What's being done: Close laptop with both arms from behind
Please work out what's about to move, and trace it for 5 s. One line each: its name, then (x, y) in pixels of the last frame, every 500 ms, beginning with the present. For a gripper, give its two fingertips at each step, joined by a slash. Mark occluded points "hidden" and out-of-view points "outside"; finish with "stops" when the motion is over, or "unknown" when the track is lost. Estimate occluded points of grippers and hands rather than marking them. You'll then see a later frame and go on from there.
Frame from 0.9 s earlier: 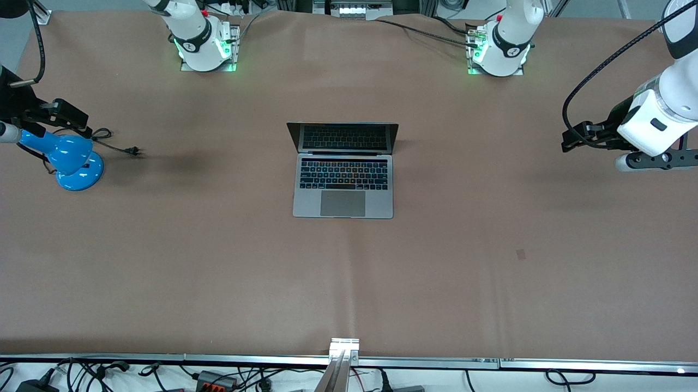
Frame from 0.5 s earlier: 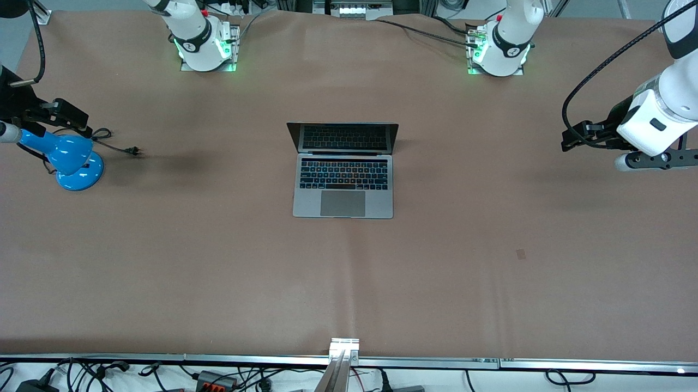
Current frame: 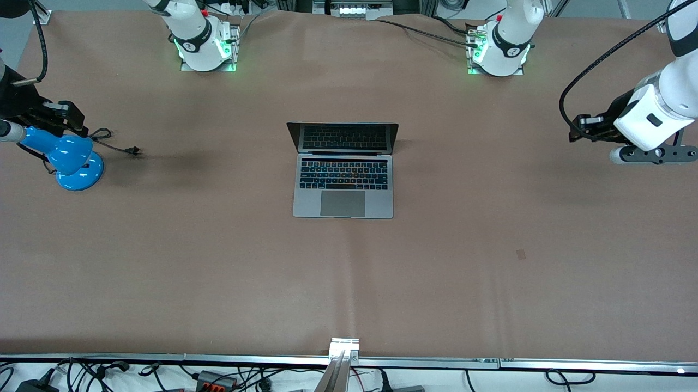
silver laptop: (344, 170) (344, 170) (344, 170) (344, 170) (344, 170) (344, 171) (342, 185) stops
robot's left gripper: (570, 139)/(592, 139) (557, 129)/(558, 129) (480, 116)/(481, 116) (400, 96)/(400, 96) (391, 111)/(391, 111) (385, 129)/(386, 130) (387, 159)/(387, 159) (385, 178)/(386, 178) (385, 183)/(385, 183) (380, 187)/(380, 187) (378, 193)/(378, 193)
robot's right gripper: (61, 134)/(86, 134) (78, 132)/(79, 132) (160, 123)/(160, 123) (245, 110)/(246, 110) (304, 94)/(305, 94) (306, 112)/(306, 112) (308, 127)/(308, 127) (309, 161)/(309, 161) (306, 190)/(306, 190) (308, 198)/(308, 198) (308, 198)/(308, 198)

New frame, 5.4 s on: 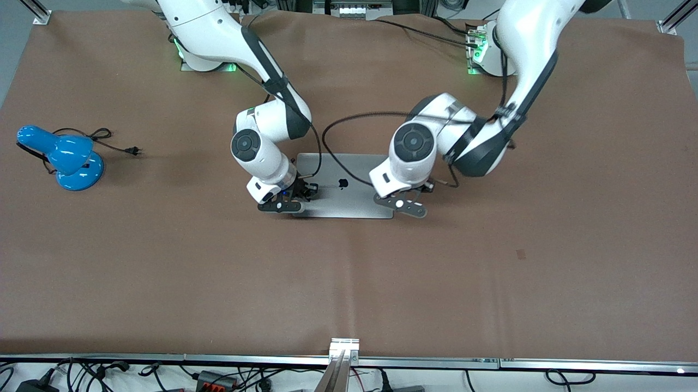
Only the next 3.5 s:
robot's left gripper: (405, 189)/(405, 189) (495, 174)/(496, 174) (581, 148)/(593, 150) (572, 147)/(609, 148) stops
robot's right gripper: (307, 199)/(308, 199) (269, 201)/(269, 201) (185, 185)/(185, 185) (134, 178)/(161, 175) (81, 180)/(127, 179) (38, 181)/(81, 181) (35, 163)/(79, 164) (50, 128)/(92, 129)

